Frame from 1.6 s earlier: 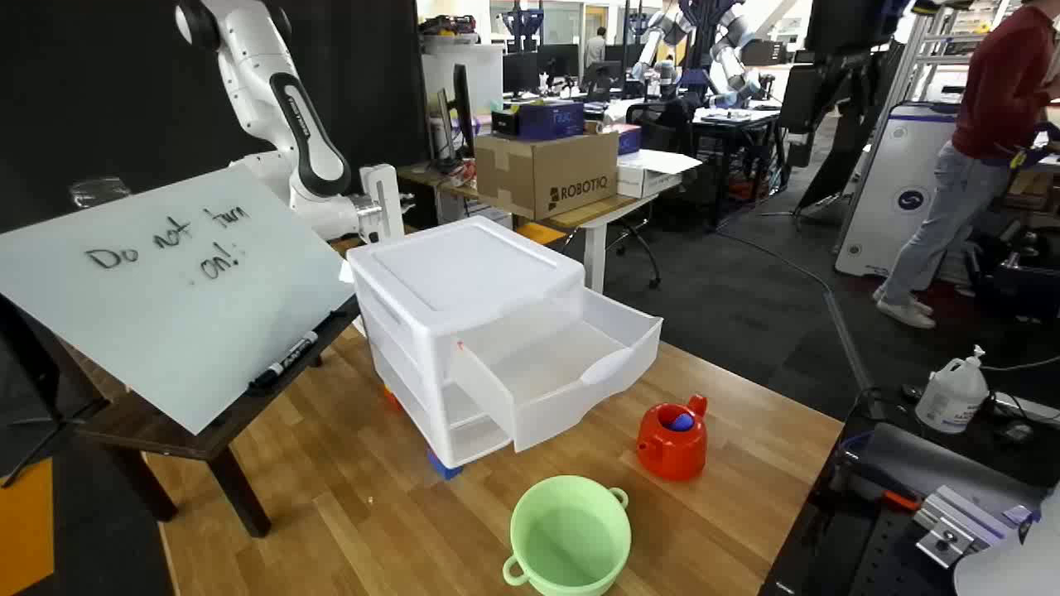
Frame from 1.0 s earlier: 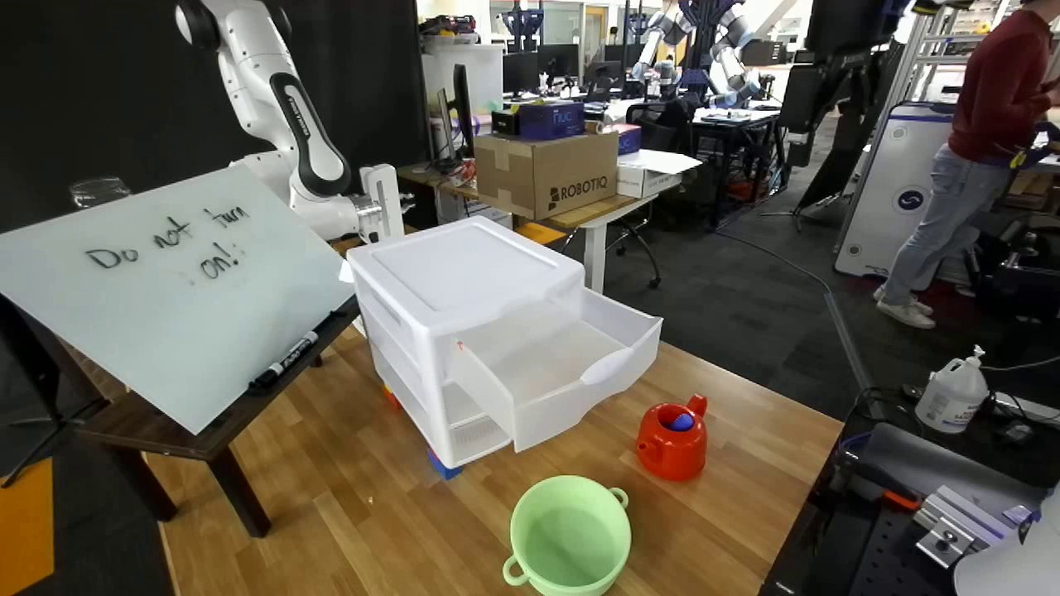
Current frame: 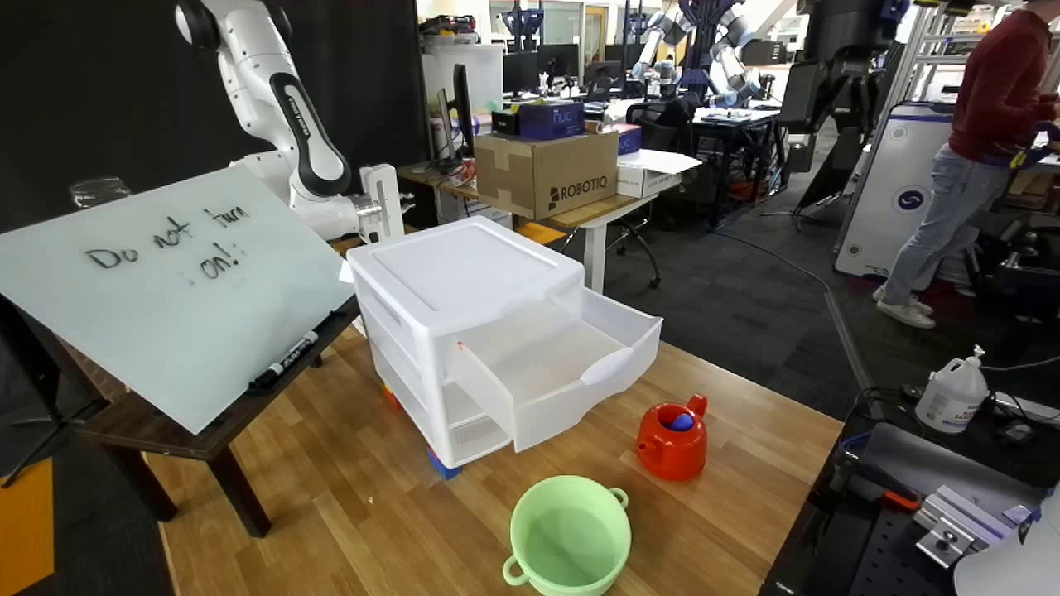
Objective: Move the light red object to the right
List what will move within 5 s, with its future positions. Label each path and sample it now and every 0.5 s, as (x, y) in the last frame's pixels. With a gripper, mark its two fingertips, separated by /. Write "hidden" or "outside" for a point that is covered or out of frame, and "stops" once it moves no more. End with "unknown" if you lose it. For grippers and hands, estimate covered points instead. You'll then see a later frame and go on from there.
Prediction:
gripper: (840, 166)/(800, 170) (790, 176)/(739, 156) (750, 177)/(695, 159) (749, 178)/(694, 159) (761, 220)/(708, 197) (772, 248)/(717, 224) (778, 249)/(722, 223) (779, 252)/(724, 224) (781, 275)/(728, 250) (773, 305)/(719, 284) (765, 313)/(710, 296)

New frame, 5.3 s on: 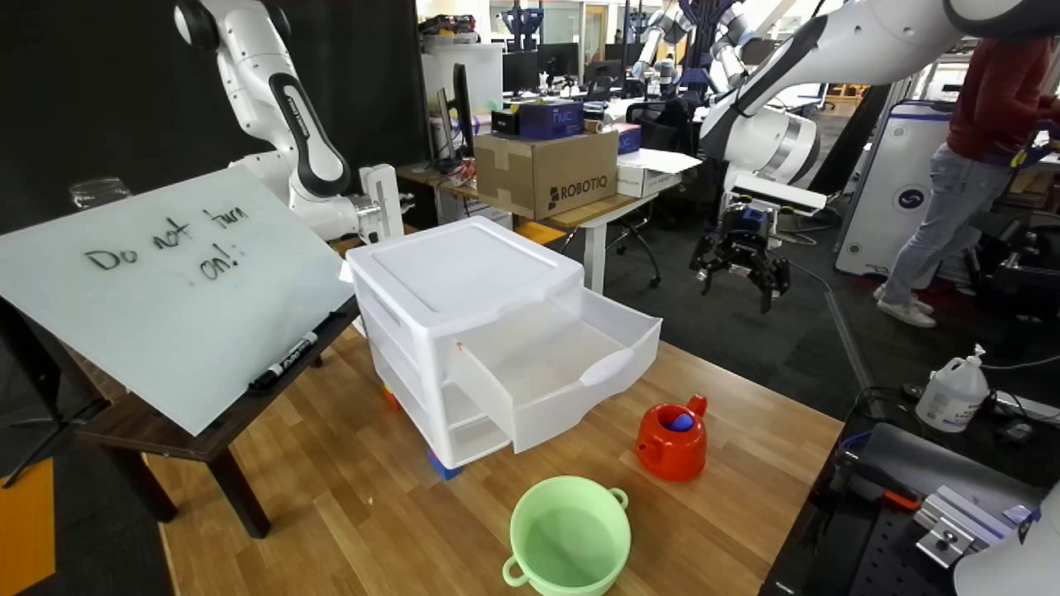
gripper: (765, 312)/(710, 295) (765, 315)/(710, 298) (764, 336)/(710, 322) (750, 362)/(697, 352) (742, 366)/(690, 358) (744, 369)/(691, 361) (744, 395)/(691, 389) (743, 400)/(690, 395) (739, 399)/(686, 394) (739, 405)/(686, 400) (735, 410)/(691, 406)

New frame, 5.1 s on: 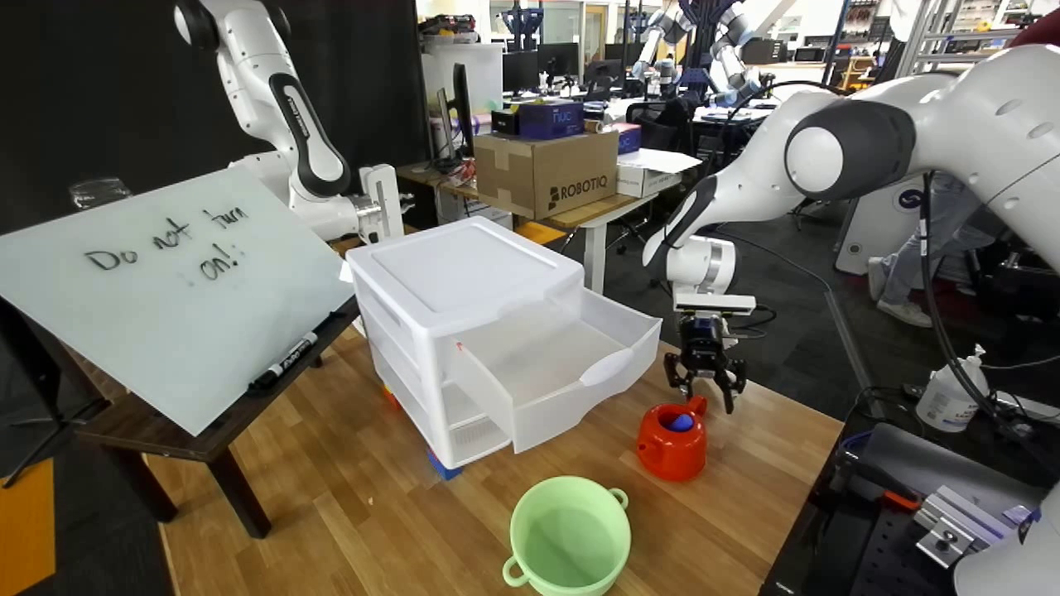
red toy teapot: (672, 440) (675, 440) (677, 439) (688, 437) (701, 435) (718, 424) (737, 406) (744, 395) (750, 384) (743, 381) (727, 377)
gripper: (732, 412)/(694, 408) (718, 413)/(708, 412) (719, 410)/(708, 409) (716, 406)/(706, 405) (733, 412)/(722, 412) (766, 395)/(754, 394) (786, 385)/(774, 383) (793, 380)/(781, 378) (803, 370)/(791, 367) (797, 367)/(785, 364) (779, 368)/(769, 364)

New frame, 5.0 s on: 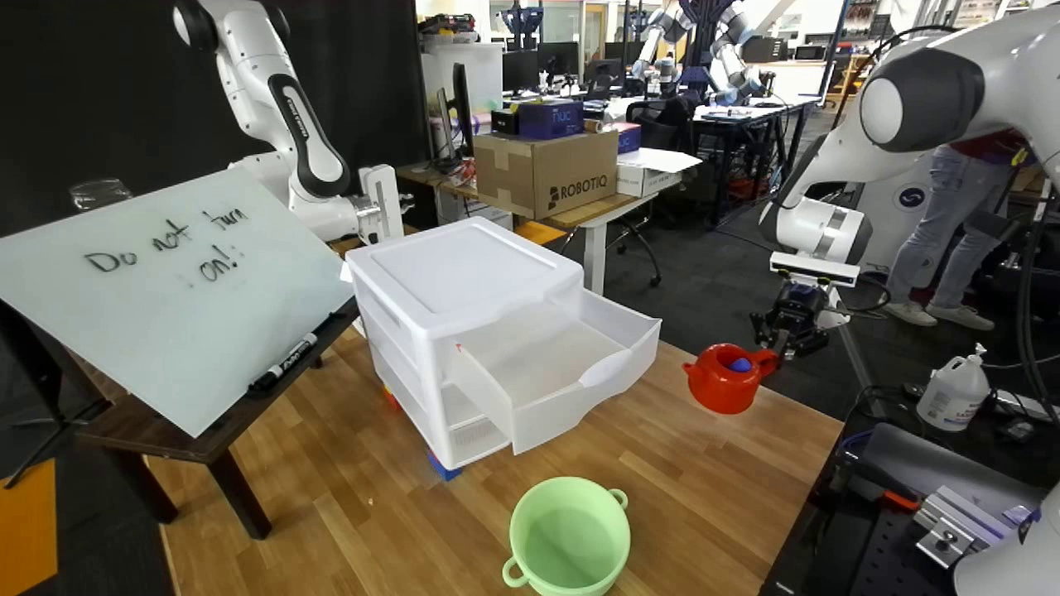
gripper: (779, 368)/(769, 364) (777, 380)/(766, 377) (781, 383)/(771, 380) (787, 381)/(775, 377) (800, 382)/(760, 369) (809, 384)/(757, 366) (828, 387)/(775, 365) (911, 391)/(854, 358) stops

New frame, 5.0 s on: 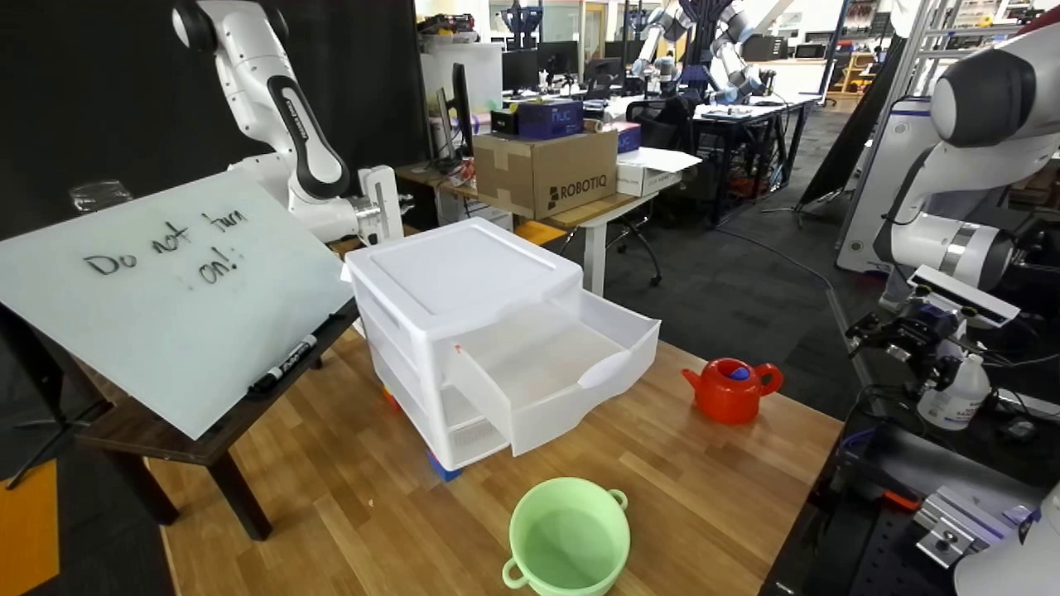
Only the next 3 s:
gripper: (914, 394)/(858, 360) (914, 394)/(858, 360) (908, 396)/(852, 362) (896, 395)/(840, 363) (877, 398)/(820, 371) (868, 399)/(811, 375) (868, 401)/(811, 376)

